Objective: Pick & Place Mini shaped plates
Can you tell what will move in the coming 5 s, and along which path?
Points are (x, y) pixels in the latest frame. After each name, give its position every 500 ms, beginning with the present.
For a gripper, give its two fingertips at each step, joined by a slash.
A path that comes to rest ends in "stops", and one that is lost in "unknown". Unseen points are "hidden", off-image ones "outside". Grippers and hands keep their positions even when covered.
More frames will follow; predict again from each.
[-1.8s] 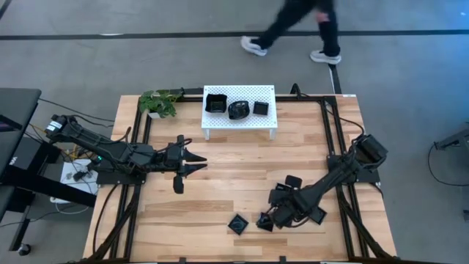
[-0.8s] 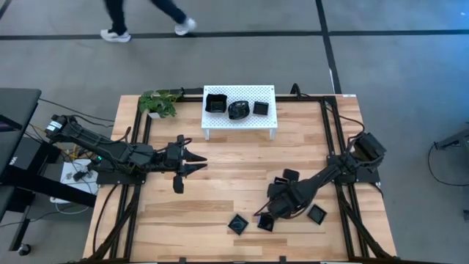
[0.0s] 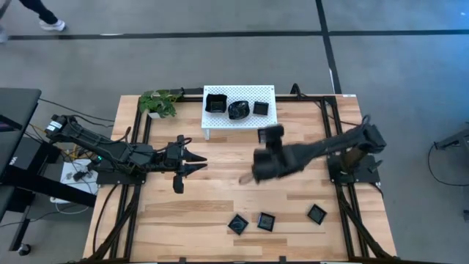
black square mini plate: (266, 136) (262, 108) stops
robot's left gripper: (207, 160)/(207, 164) (207, 160)/(207, 164) (207, 160)/(207, 164) (207, 160)/(207, 164) (207, 160)/(207, 164) (213, 182)/(211, 186) (228, 210)/(228, 213) (228, 218)/(229, 220) (230, 215)/(231, 217) (232, 217)/(233, 219) (234, 221)/(236, 223)
robot's right gripper: (268, 141)/(268, 141) (268, 116)/(268, 116) (262, 112)/(262, 112) (263, 111)/(263, 110) (261, 116)/(262, 112) (270, 151)/(271, 147) (274, 162)/(276, 158) (272, 164)/(273, 161) (265, 175)/(266, 171) (265, 178)/(266, 175) (264, 179)/(265, 175)

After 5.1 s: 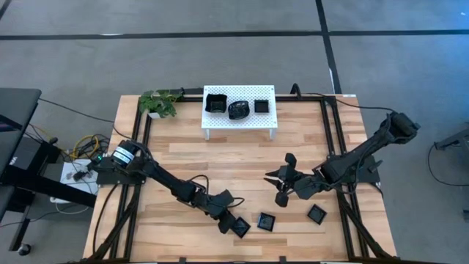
black square mini plate: (240, 227) (234, 223) (235, 224) (236, 218) (238, 184) (240, 149) (239, 130) (238, 117) (237, 115) stops
robot's left gripper: (233, 221)/(234, 223) (231, 221)/(232, 223) (232, 218)/(234, 220) (234, 218)/(234, 218) (238, 176)/(238, 176) (238, 127)/(238, 127) (236, 124)/(236, 125) (233, 113)/(233, 113) (232, 111)/(232, 111) (229, 108)/(229, 108) (229, 108)/(230, 108)
robot's right gripper: (264, 179)/(265, 175) (264, 179)/(265, 175) (264, 179)/(265, 175) (264, 179)/(265, 175) (266, 183)/(266, 180) (261, 173)/(263, 170) (255, 141)/(257, 139) (252, 125)/(254, 123) (241, 123)/(243, 120) (246, 117)/(249, 115) (242, 113)/(244, 111)

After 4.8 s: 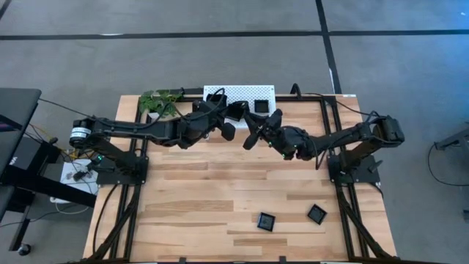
black square mini plate: (235, 112) (236, 112) (237, 111) (248, 99) (263, 96) stops
robot's left gripper: (229, 108)/(229, 108) (231, 109)/(231, 109) (231, 109)/(233, 110) (231, 110)/(234, 113) (230, 130)/(233, 134) (210, 120)/(212, 125) (202, 126)/(204, 130) (203, 131)/(205, 136) stops
robot's right gripper: (244, 113)/(246, 111) (242, 112)/(244, 110) (242, 111)/(242, 111) (249, 102)/(249, 102) (271, 90)/(271, 90) (271, 99)/(271, 99) (265, 104)/(265, 104) (267, 100)/(267, 100) (268, 98)/(268, 98) (268, 98)/(269, 98) (270, 93)/(270, 93)

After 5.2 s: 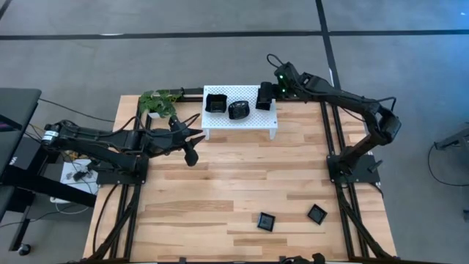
black square mini plate: (264, 103) (262, 103) (262, 103) (261, 109) (259, 113) stops
black square mini plate: (265, 97) (263, 100) (263, 100) (263, 103) (264, 105) (264, 105) (264, 105) (264, 105) (264, 105) (263, 106) (261, 109)
black square mini plate: (264, 104) (262, 104) (262, 104) (261, 109) (259, 114) (259, 114) (259, 114) (259, 114) (259, 114) (259, 114) hidden
robot's right gripper: (270, 93)/(270, 93) (266, 95)/(269, 95) (268, 92)/(272, 92) (262, 89)/(265, 89) (258, 82)/(261, 82) (257, 97)/(259, 95) (263, 108)/(267, 103) (263, 111)/(267, 106) (263, 108)/(265, 104) (265, 105)/(265, 105) (259, 110)/(259, 110)

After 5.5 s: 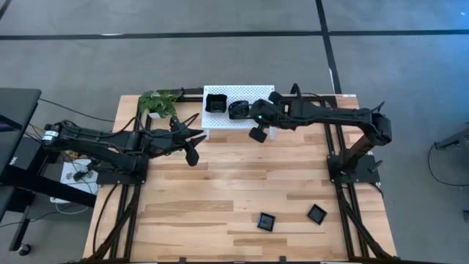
black square mini plate: (266, 221) (266, 221) (266, 221) (266, 221) (266, 221) (266, 221) (266, 221) (266, 221) (266, 220) (267, 219) (268, 156)
robot's right gripper: (258, 114)/(258, 114) (261, 115)/(261, 115) (259, 113)/(259, 113) (258, 115)/(259, 112) (256, 115)/(258, 110) (273, 170)/(274, 164) (270, 215)/(271, 211) (267, 216)/(269, 213) (266, 216)/(268, 212) (266, 213)/(266, 212) (262, 151)/(262, 151)

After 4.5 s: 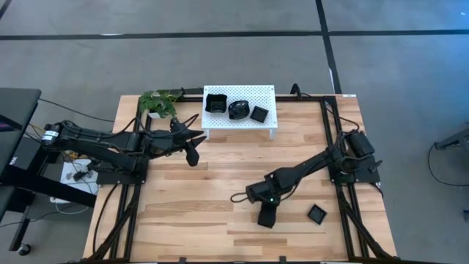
black square mini plate: (267, 219) (268, 156) (267, 116) (262, 111) (261, 110) (261, 111) stops
robot's right gripper: (266, 213)/(266, 212) (262, 151)/(262, 151) (265, 105)/(265, 105) (264, 106)/(265, 106) (264, 106)/(266, 106) (266, 109)/(267, 109) (264, 113)/(264, 113) (266, 113)/(266, 113) (261, 113)/(261, 113) (279, 135)/(279, 135) (310, 171)/(310, 171)

